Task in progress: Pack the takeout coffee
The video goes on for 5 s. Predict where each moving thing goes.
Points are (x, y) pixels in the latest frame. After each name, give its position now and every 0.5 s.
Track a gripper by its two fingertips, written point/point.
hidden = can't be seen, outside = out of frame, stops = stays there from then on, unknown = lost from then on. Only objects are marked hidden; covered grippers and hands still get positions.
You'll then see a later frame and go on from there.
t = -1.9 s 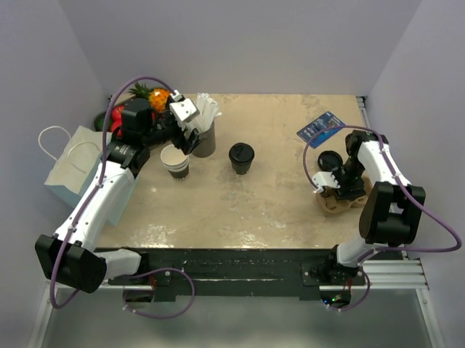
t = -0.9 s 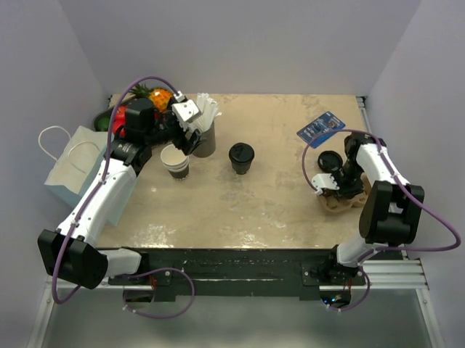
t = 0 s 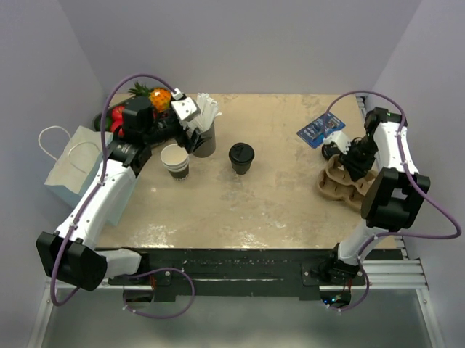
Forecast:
light blue paper bag: (92, 175) (92, 175) (92, 175) (92, 175) (92, 175) (92, 176) (91, 178) (91, 178) (92, 178) (83, 143) (123, 121)
brown cardboard cup carrier: (352, 175) (350, 155) (298, 132) (279, 134) (274, 136) (273, 136) (272, 138) (272, 141) (274, 145) (276, 143) (286, 127)
robot's left gripper: (198, 113)/(211, 136) (180, 89)/(199, 113) (59, 66)/(96, 86) (29, 113)/(61, 123) (44, 130)/(71, 137) (50, 150)/(73, 155) (32, 136)/(68, 140) (41, 168)/(68, 168) (60, 168)/(66, 168) (54, 145)/(54, 145) (81, 105)/(82, 105)
robot's right gripper: (354, 180)/(356, 174) (345, 157)/(350, 152) (295, 132)/(299, 128) (278, 135)/(281, 131) (275, 136)/(277, 133) (275, 136)/(277, 133) (274, 139)/(276, 135) (273, 140)/(275, 136) (276, 147)/(278, 142) (277, 143)/(280, 139) (287, 130)/(291, 125)

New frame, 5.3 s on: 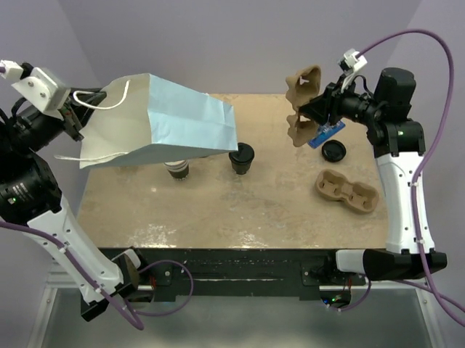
light blue paper bag: (156, 122) (201, 95) (257, 89) (243, 162) (241, 174) (243, 181) (245, 185) stops
brown cardboard cup carrier: (304, 106) (317, 99) (337, 92) (345, 98) (325, 105) (303, 111) (280, 121) (258, 141) (235, 160) (244, 173) (245, 171)
black lidded coffee cup: (241, 158) (241, 158) (241, 158) hidden hidden hidden (252, 144) stops
robot's left gripper: (102, 88)/(102, 89) (101, 29)/(101, 30) (225, 62)/(225, 63) (232, 134)/(232, 134) (220, 162)/(220, 162) (225, 163)/(225, 164) (230, 153)/(230, 153) (232, 154)/(232, 155) (233, 155)/(233, 155) (231, 157)/(231, 157) (231, 161)/(231, 162)
robot's right gripper: (302, 107)/(308, 102) (318, 93)/(327, 88) (328, 93)/(338, 90) (342, 98)/(352, 94) (319, 101)/(327, 95) (303, 110)/(309, 101) (283, 132)/(287, 120) (245, 161)/(245, 148) (238, 166)/(238, 153) (249, 177)/(247, 166) (250, 185)/(248, 174)

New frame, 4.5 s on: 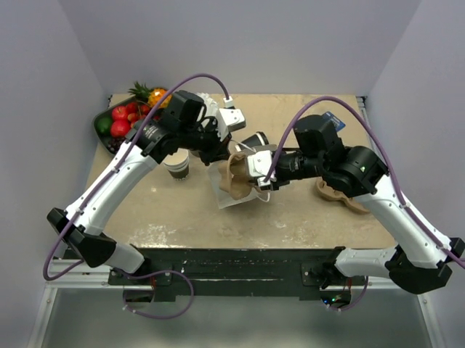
light blue paper bag: (245, 179) (246, 182) (247, 183) (247, 183) (247, 183) (247, 184) (249, 185) (250, 188) (250, 191) (250, 195) (251, 198)
brown cardboard cup carrier: (245, 174) (245, 171) (243, 167) (242, 166) (246, 170) (248, 186) (251, 188) (252, 190) (252, 194) (253, 199) (255, 203)
robot's left gripper: (231, 157)/(231, 157) (231, 162)/(231, 162) (230, 164)/(230, 165) (230, 166)/(230, 166) (229, 165)/(229, 165) (227, 161)/(228, 161) (229, 162)/(229, 162) (231, 166)/(231, 166) (234, 168)/(234, 168) (233, 171)/(233, 171) (231, 176)/(231, 176)
robot's right gripper: (249, 178)/(248, 167) (250, 184)/(248, 173) (248, 174)/(248, 162) (243, 171)/(243, 159) (249, 175)/(249, 164) (251, 191)/(249, 180) (253, 189)/(251, 179) (255, 187)/(252, 178) (245, 204)/(240, 196) (249, 206)/(245, 198) (254, 209)/(250, 201)

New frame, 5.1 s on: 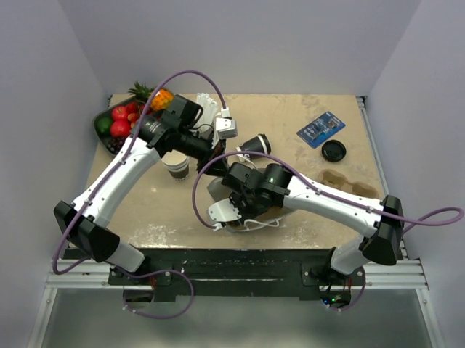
brown cardboard cup carrier: (255, 204) (254, 202) (251, 198) (251, 199) (251, 198) (251, 196) (251, 195) (249, 194) (248, 193) (250, 194) (253, 195)
robot's left gripper: (232, 176)/(232, 176) (233, 171)/(233, 171) (228, 178)/(228, 178) (226, 175)/(226, 178) (205, 167)/(216, 185) (208, 180)/(217, 192) (212, 184)/(217, 192) (210, 180)/(219, 188) (212, 186)/(214, 187) stops
robot's right gripper: (252, 210)/(248, 202) (253, 205)/(249, 197) (254, 199)/(250, 190) (255, 202)/(252, 193) (253, 203)/(251, 193) (254, 199)/(252, 190) (253, 199)/(252, 190) (251, 198)/(250, 189) (250, 197)/(249, 187) (256, 196)/(254, 187) (260, 199)/(259, 190)

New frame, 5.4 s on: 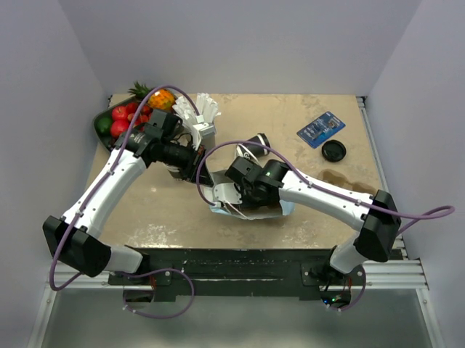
light blue paper bag: (250, 193) (250, 193) (250, 194) (248, 193) (241, 194) (244, 193) (250, 191) (248, 202) (244, 212) (238, 202) (236, 190)
brown cardboard cup carrier: (251, 196) (251, 196) (251, 196) (250, 197) (246, 201) (246, 201) (250, 198) (248, 205) (246, 211) (241, 205) (237, 197)
robot's left gripper: (214, 185)/(214, 185) (214, 183)/(214, 183) (214, 182)/(214, 182) (216, 182)/(216, 182) (219, 181)/(219, 181) (220, 174)/(220, 174) (220, 173)/(220, 173) (221, 175)/(221, 175) (220, 179)/(220, 179) (215, 169)/(215, 169) (210, 163)/(211, 163)
robot's right gripper: (261, 199)/(260, 190) (262, 196)/(261, 187) (261, 195)/(260, 187) (260, 197)/(259, 188) (256, 209)/(255, 193) (258, 213)/(256, 185) (256, 212)/(258, 183) (228, 198)/(234, 168) (220, 173)/(226, 138) (250, 182)/(257, 152) (244, 180)/(251, 152)

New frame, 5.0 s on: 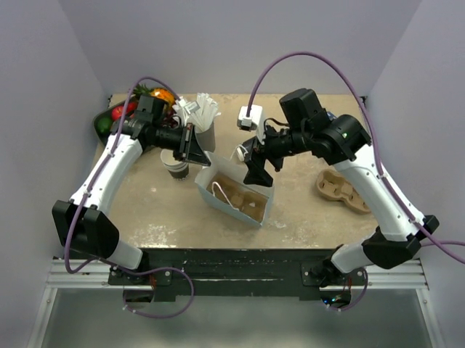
light blue paper bag: (235, 190) (240, 188) (244, 185) (245, 187) (248, 173) (249, 198) (250, 217) (251, 220) (252, 219) (251, 207) (251, 192)
brown cardboard cup carrier: (237, 197) hidden hidden hidden hidden hidden (248, 225) (248, 225) (250, 223) hidden hidden
robot's left gripper: (211, 163)/(211, 163) (195, 131)/(206, 136) (218, 147)/(215, 179) (236, 177)/(235, 184) (239, 164)/(239, 164) (242, 159)/(241, 168) (239, 170)/(234, 200) (228, 194)/(217, 225) (239, 218)/(238, 220) (240, 199)/(240, 199) (238, 196)/(238, 196)
robot's right gripper: (244, 181)/(251, 153) (248, 175)/(259, 151) (257, 158)/(269, 136) (256, 153)/(258, 149) (252, 132)/(252, 132) (251, 140)/(251, 136) (253, 155)/(259, 130) (264, 180)/(265, 153) (259, 191)/(259, 186) (247, 159)/(247, 159) (245, 154)/(245, 153)

